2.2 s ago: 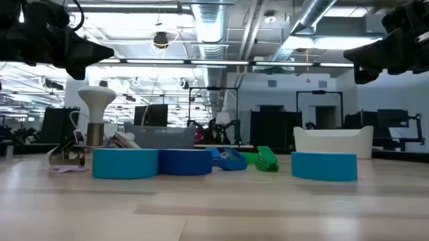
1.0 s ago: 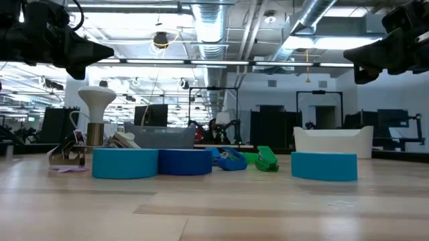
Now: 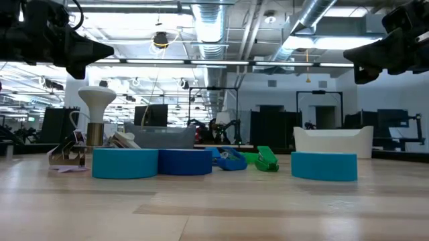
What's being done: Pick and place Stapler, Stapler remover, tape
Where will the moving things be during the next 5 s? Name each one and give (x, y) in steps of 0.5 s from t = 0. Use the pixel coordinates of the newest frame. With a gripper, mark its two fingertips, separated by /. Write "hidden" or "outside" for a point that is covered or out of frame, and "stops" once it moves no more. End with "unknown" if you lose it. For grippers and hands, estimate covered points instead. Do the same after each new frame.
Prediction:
robot's left gripper: (114, 52)/(114, 52) (114, 51)/(114, 50) (114, 48)/(114, 47) (114, 46)/(114, 46) (128, 35)/(128, 35) (154, 49)/(154, 49) (151, 35)/(151, 35) (148, 26)/(148, 26) (148, 25)/(148, 25) (147, 27)/(147, 27) (147, 29)/(147, 29)
robot's right gripper: (344, 55)/(344, 55) (344, 54)/(344, 54) (342, 46)/(342, 46) (339, 43)/(339, 43) (335, 50)/(335, 50) (334, 67)/(334, 67) (335, 85)/(335, 85) (325, 111)/(323, 113) (327, 127)/(321, 136) (318, 157)/(314, 157) (319, 170)/(316, 170)

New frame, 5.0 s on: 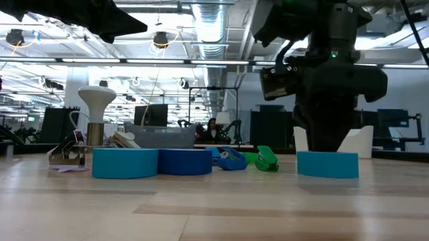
light blue tape roll: (328, 165) (318, 140) (303, 92) (393, 65) hidden hidden hidden hidden hidden hidden hidden
robot's right gripper: (319, 170)/(316, 170) (303, 148)/(302, 148) (299, 95)/(299, 94) (425, 71)/(425, 72) outside outside outside (424, 81)/(423, 86) (323, 106)/(331, 112) (270, 136)/(280, 141) (262, 131)/(273, 137)

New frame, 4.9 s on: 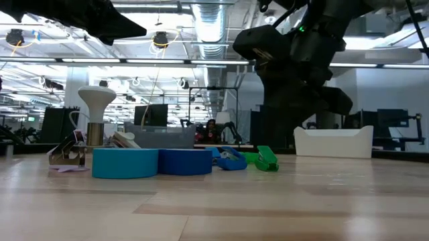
green stapler: (267, 159) (267, 159) (267, 159) (268, 159) (270, 159) (269, 159) (271, 159) (270, 159) (283, 133) (298, 80) (308, 70)
robot's left gripper: (146, 33)/(146, 33) (145, 36)/(145, 35) (145, 36)/(145, 36) (145, 37)/(145, 37) (145, 39)/(145, 38) (144, 38)/(144, 38) (144, 38)/(144, 38) (144, 38)/(144, 38) (144, 38)/(144, 38) stops
robot's right gripper: (264, 132)/(275, 138) (247, 119)/(257, 129) (237, 84)/(245, 96) (261, 141)/(272, 142) (259, 150)/(278, 149) (260, 152)/(274, 150) (270, 165)/(280, 162) (271, 166)/(274, 165) (284, 140)/(287, 139) (300, 82)/(303, 81) (308, 68)/(311, 68)

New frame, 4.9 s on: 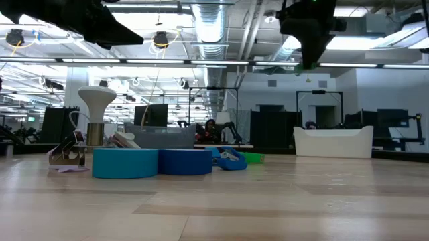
green stapler: (306, 66) (318, 85) (325, 112) hidden hidden hidden hidden hidden hidden hidden hidden
robot's left gripper: (143, 42)/(143, 41) (143, 42)/(143, 41) (143, 42)/(143, 41) (143, 42)/(143, 41) (143, 42)/(143, 41) (143, 42)/(143, 41) (143, 42)/(143, 41) (143, 42)/(143, 41) (141, 61)/(141, 61) (122, 92)/(117, 91) (104, 127)/(90, 126)
robot's right gripper: (307, 69)/(309, 68) (320, 83)/(322, 82) (320, 120)/(323, 119) (341, 137)/(344, 136) (341, 142)/(346, 140) (343, 133)/(349, 130) (306, 97)/(308, 98) (279, 80)/(278, 82) (285, 68)/(285, 67) (326, 56)/(328, 53) (339, 54)/(342, 52)

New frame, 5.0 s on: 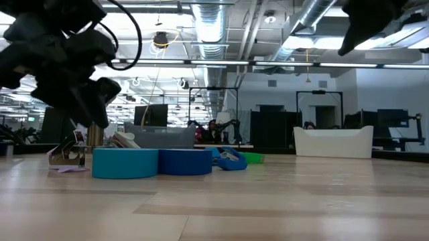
pink stapler: (121, 146) (121, 146) (121, 146) (121, 146) (145, 147) stops
white stapler: (127, 145) (127, 145) (127, 145) (127, 145) (118, 144) stops
robot's left gripper: (104, 127)/(90, 126) (111, 140)/(98, 140) (120, 142)/(109, 142) (117, 141)/(116, 141) (117, 141)/(117, 141) (120, 139)/(119, 136) (141, 105)/(138, 98) (174, 78)/(174, 71) (145, 89)/(146, 89) (137, 109)/(137, 109) (100, 129)/(104, 127)
robot's right gripper: (339, 54)/(342, 52) (340, 57)/(343, 55) (340, 57)/(343, 55) (340, 57)/(343, 54) (340, 57)/(344, 54) (340, 57)/(343, 54) (341, 57)/(343, 54) (335, 45)/(337, 42) (337, 36)/(340, 35) (336, 38)/(339, 37) (335, 39)/(338, 38)

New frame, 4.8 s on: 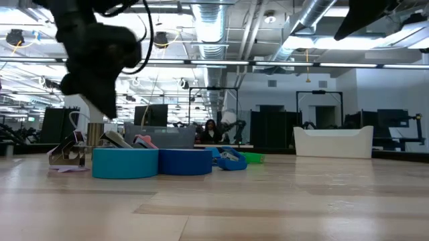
pink stapler: (145, 147) (145, 147) (145, 147) (145, 147) hidden (200, 153) stops
robot's left gripper: (111, 119)/(112, 118) (115, 132)/(124, 125) (128, 133)/(137, 126) (135, 150)/(145, 146) (142, 147)/(146, 145) (147, 144)/(149, 144) (173, 127)/(175, 125) (193, 103)/(197, 97) (210, 98)/(211, 98) (193, 117)/(193, 117) (178, 135)/(184, 132)

